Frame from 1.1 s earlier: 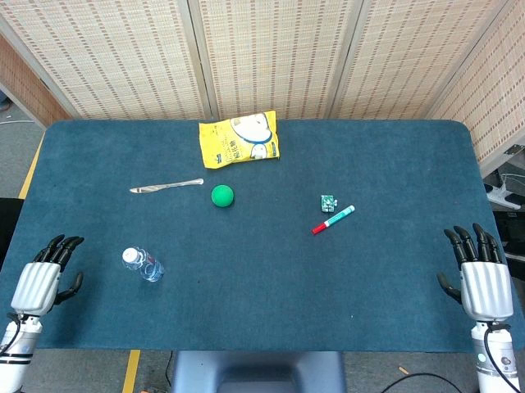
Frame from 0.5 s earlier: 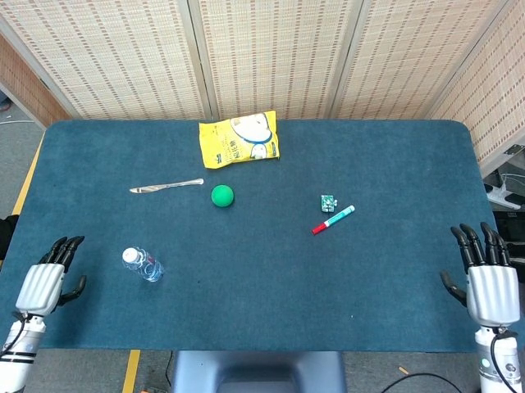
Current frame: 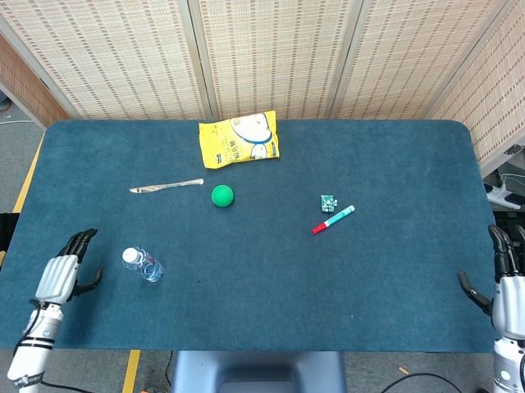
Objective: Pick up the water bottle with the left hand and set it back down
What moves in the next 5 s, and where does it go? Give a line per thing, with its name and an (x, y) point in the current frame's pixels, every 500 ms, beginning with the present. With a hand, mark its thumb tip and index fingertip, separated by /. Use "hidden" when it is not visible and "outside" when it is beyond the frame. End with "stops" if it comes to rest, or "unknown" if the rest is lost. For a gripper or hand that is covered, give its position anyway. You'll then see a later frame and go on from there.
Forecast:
clear water bottle with white cap: (144, 264) (144, 264) (146, 264) (152, 262) (152, 264) (141, 258) (116, 233) (125, 232) (120, 231) (116, 232) (125, 235)
left robot hand: (101, 269)/(97, 231) (123, 273)/(119, 234) (144, 278)/(141, 237) (159, 275)/(155, 234) (161, 271)/(159, 238) (151, 259)/(153, 238) (127, 242)/(128, 215) (128, 229)/(135, 219) (121, 227)/(130, 217) (126, 237)/(125, 215) (126, 231)/(134, 220)
right robot hand: (460, 273)/(491, 227) (454, 272)/(479, 223) (452, 271)/(474, 223) (451, 272)/(470, 224) (450, 272)/(467, 224) (450, 272)/(467, 225) (450, 272)/(466, 225) (448, 271)/(463, 226) (446, 273)/(461, 227) stops

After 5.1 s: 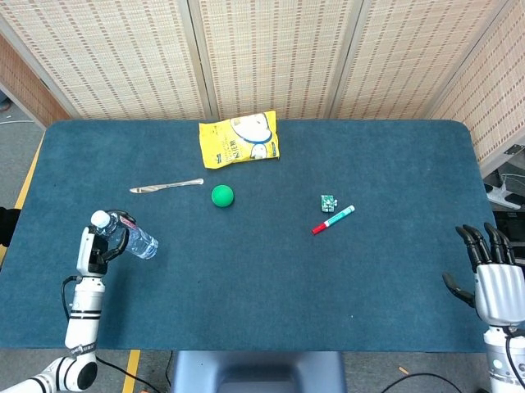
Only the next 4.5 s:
clear water bottle with white cap: (126, 235) (98, 212) (113, 222) (121, 230) (130, 237) (140, 243) (138, 244) (143, 248) stops
left robot hand: (126, 229)/(135, 221) (105, 209)/(107, 196) (119, 219)/(122, 207) (128, 226)/(130, 215) (137, 233)/(139, 223) (151, 245)/(139, 209) (152, 246)/(138, 205) (153, 250)/(139, 208) (148, 247)/(133, 205) (135, 247)/(121, 197)

